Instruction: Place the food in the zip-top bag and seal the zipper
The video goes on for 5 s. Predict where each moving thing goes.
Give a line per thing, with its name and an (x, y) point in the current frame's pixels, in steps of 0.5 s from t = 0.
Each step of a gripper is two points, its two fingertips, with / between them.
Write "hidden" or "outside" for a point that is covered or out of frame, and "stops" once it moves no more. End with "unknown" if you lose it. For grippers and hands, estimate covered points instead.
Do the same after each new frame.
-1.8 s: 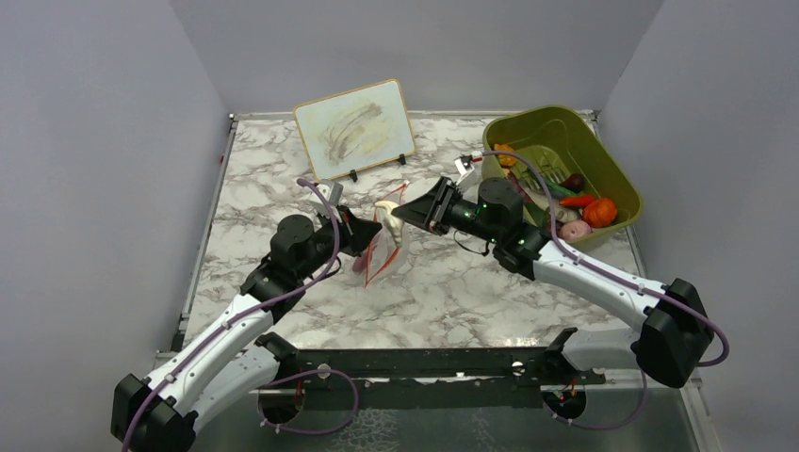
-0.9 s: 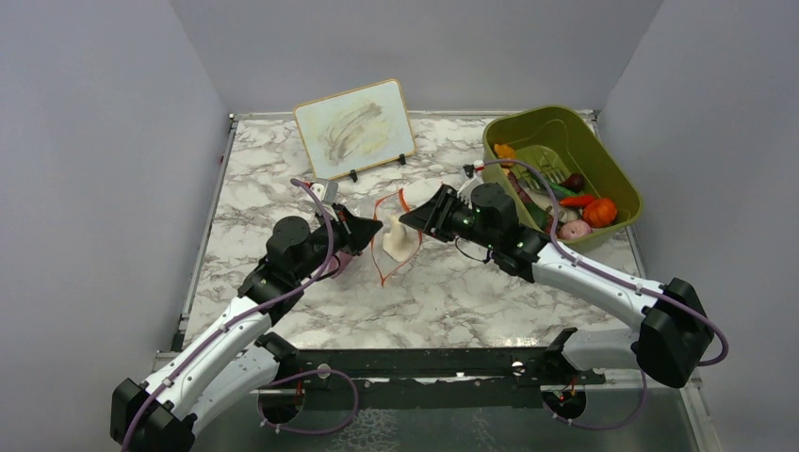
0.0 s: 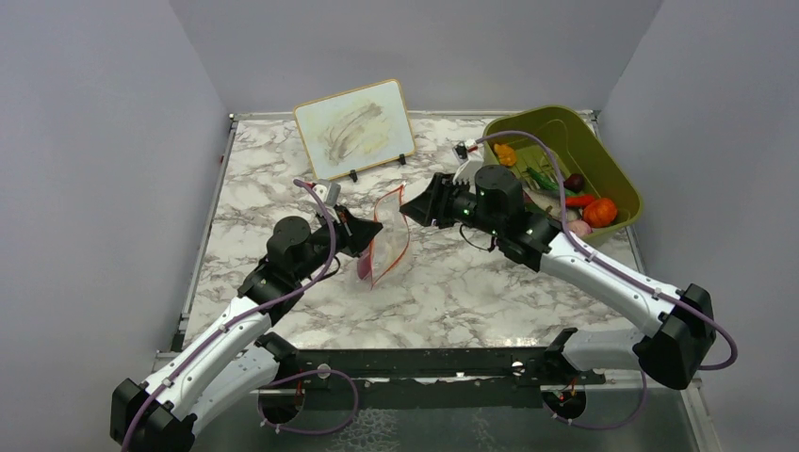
cream oyster mushroom: (386, 246) (380, 248) (370, 255) (368, 255) (368, 255) (368, 255) (367, 255) hidden hidden hidden hidden
robot's left gripper: (381, 223)/(381, 223) (373, 225)/(373, 225) (367, 230)/(367, 231) (366, 230)/(366, 230) (367, 230)/(368, 231) stops
robot's right gripper: (402, 208)/(414, 206) (434, 166)/(450, 161) (506, 151)/(525, 150) (538, 176)/(565, 179) (548, 194)/(578, 200) (549, 202)/(582, 209) (554, 206)/(570, 209) (557, 201)/(566, 203) (559, 192)/(565, 194) (558, 187)/(563, 187) (558, 178)/(563, 178)

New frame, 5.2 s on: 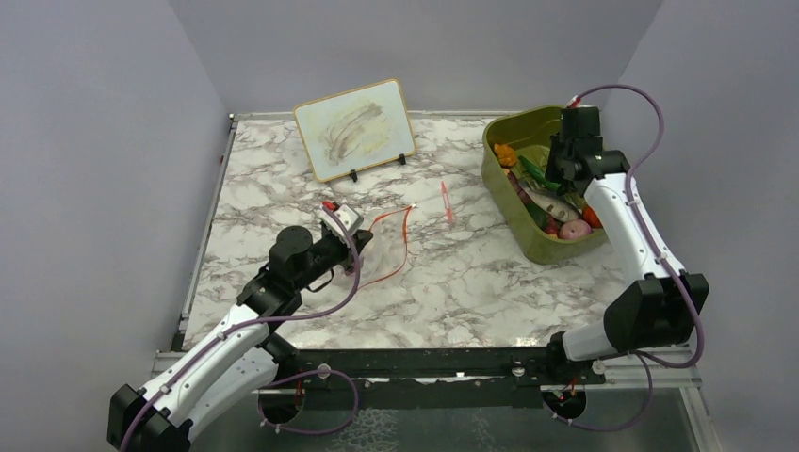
clear zip-top bag with orange zipper: (376, 247) (379, 238) (380, 215) (369, 209) (366, 217) (373, 224) (371, 229) (370, 231) stops
purple sweet potato: (351, 263) (352, 263) hidden hidden (344, 245) (353, 253) (351, 258) (350, 260) (345, 259) stops
orange carrot: hidden (534, 147) (486, 147) (426, 176) (393, 200) (390, 202) hidden hidden (371, 235) stops
robot's left gripper: (372, 233)/(373, 233) (376, 220)/(376, 221) (381, 201)/(382, 202) (357, 186)/(358, 187) (365, 198)/(366, 198) (376, 206)/(377, 206) (380, 210)/(380, 210) (380, 212)/(380, 212) (376, 215)/(376, 215) (369, 222)/(370, 222) (367, 222)/(368, 222)
robot's right gripper: (555, 173)/(560, 174) (534, 160)/(539, 161) (499, 161)/(502, 161) (436, 193)/(439, 192) (407, 210)/(411, 208) (398, 212)/(402, 211) (390, 215)/(397, 212) (382, 223)/(398, 215) (402, 200)/(420, 190) (478, 150)/(506, 145) (529, 154)/(549, 149)

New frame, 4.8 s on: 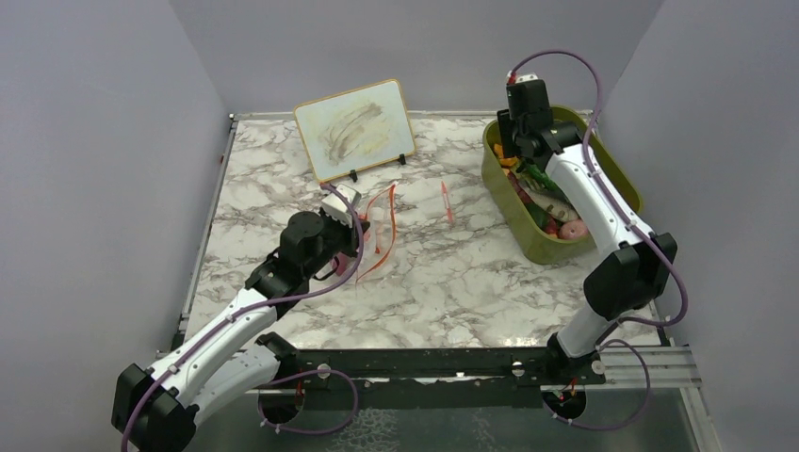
clear zip-top bag with orange zipper: (368, 236) (366, 237) (366, 237) (366, 237) (366, 237) (366, 237) (366, 237) (366, 236) (367, 227) (367, 211) (374, 229)
purple sweet potato: (342, 262) (340, 262) (340, 262) (340, 262) (340, 262) (340, 262) (340, 262) (341, 261) (348, 257) (350, 244) (348, 252)
orange carrot: (370, 234) (368, 234) (368, 234) (368, 234) (368, 234) (368, 234) (368, 234) (369, 233) (374, 229) (376, 214) (381, 228)
long green chili pepper: (541, 176) (541, 176) (541, 176) (541, 176) (541, 176) (541, 171) (542, 156) (533, 141) (493, 149) (445, 184) (416, 222)
robot's left gripper: (368, 221)/(368, 221) (367, 221)/(367, 222) (366, 221)/(367, 221) (366, 221)/(367, 221) (366, 221)/(366, 221) (366, 221)/(366, 221) (366, 221)/(366, 221) (367, 221)/(368, 222) (366, 213)/(367, 213) (365, 196)/(366, 196) (379, 211)/(379, 212)
robot's right gripper: (514, 147)/(536, 143) (541, 168)/(560, 164) (536, 187)/(556, 182) (541, 189)/(562, 184) (543, 191)/(557, 188) (543, 190)/(553, 188) (541, 181)/(552, 180) (539, 170)/(550, 170) (502, 176)/(512, 175) (448, 216)/(454, 215) (419, 251)/(425, 253)

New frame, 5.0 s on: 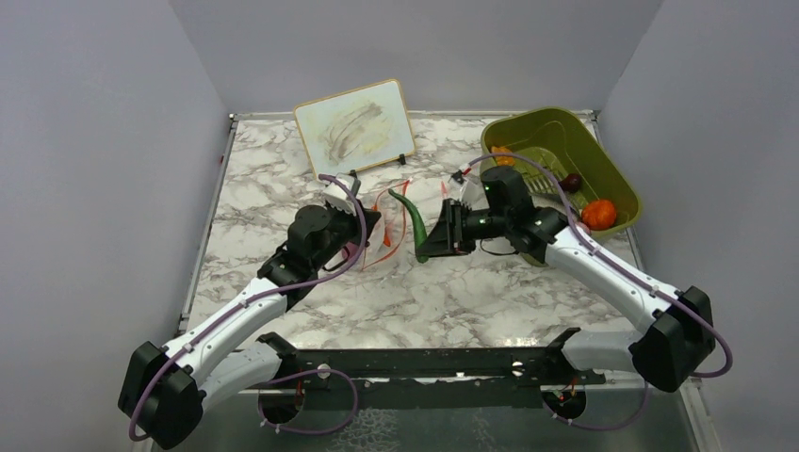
purple sweet potato: (348, 252) (348, 253) (346, 257) (344, 261) (343, 263) stops
long green chili pepper: (416, 222) (411, 236) (408, 228) (406, 223) (402, 223) (396, 228) (387, 243) (380, 254) stops
robot's left gripper: (379, 211)/(380, 212) (382, 214)/(383, 214) (388, 220)/(389, 220) (392, 227)/(392, 228) (393, 230)/(394, 230) (393, 231)/(393, 231) (390, 228)/(391, 228) (380, 224)/(381, 225) (373, 221)/(374, 222) stops
robot's right gripper: (419, 252)/(425, 253) (412, 263)/(420, 266) (409, 250)/(417, 254) (402, 244)/(411, 248) (399, 241)/(407, 246) (391, 236)/(403, 244) (392, 237)/(405, 244) (402, 215)/(415, 215) (460, 160)/(478, 154) (536, 135)/(559, 132) (548, 170)/(573, 167)

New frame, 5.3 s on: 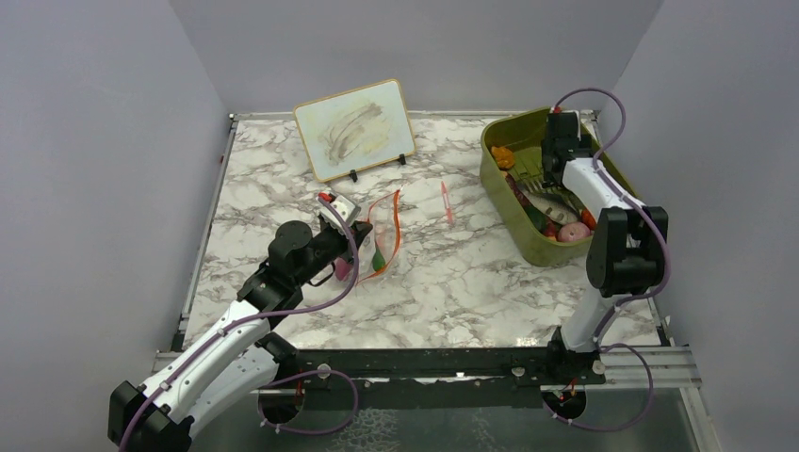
robot's right gripper: (562, 174)/(586, 173) (559, 183)/(583, 182) (557, 187)/(580, 186) (562, 183)/(576, 182) (564, 183)/(572, 183) (567, 171)/(577, 171) (557, 168)/(579, 170) (557, 170)/(578, 174) (560, 171)/(574, 173) (565, 165)/(580, 168) (558, 142)/(575, 145)

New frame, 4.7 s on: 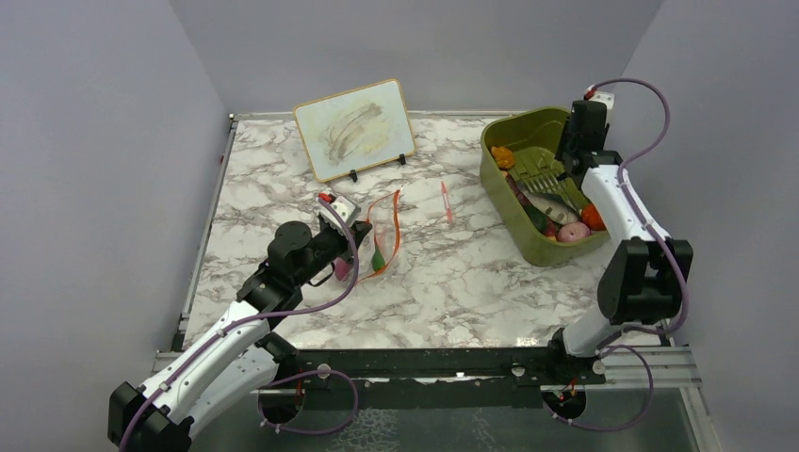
dark red plum: hidden hidden (446, 181) (409, 196) (392, 210) hidden hidden (368, 228) (368, 228) (373, 231) (375, 233)
robot's right gripper: (569, 151)/(584, 154) (533, 140)/(550, 142) (456, 172)/(470, 169) (403, 198)/(414, 192) (390, 211)/(401, 206) (390, 213)/(410, 205) (397, 205)/(416, 196) (442, 161)/(465, 152) (507, 155)/(527, 151) (529, 175)/(556, 173) (520, 197)/(546, 196)

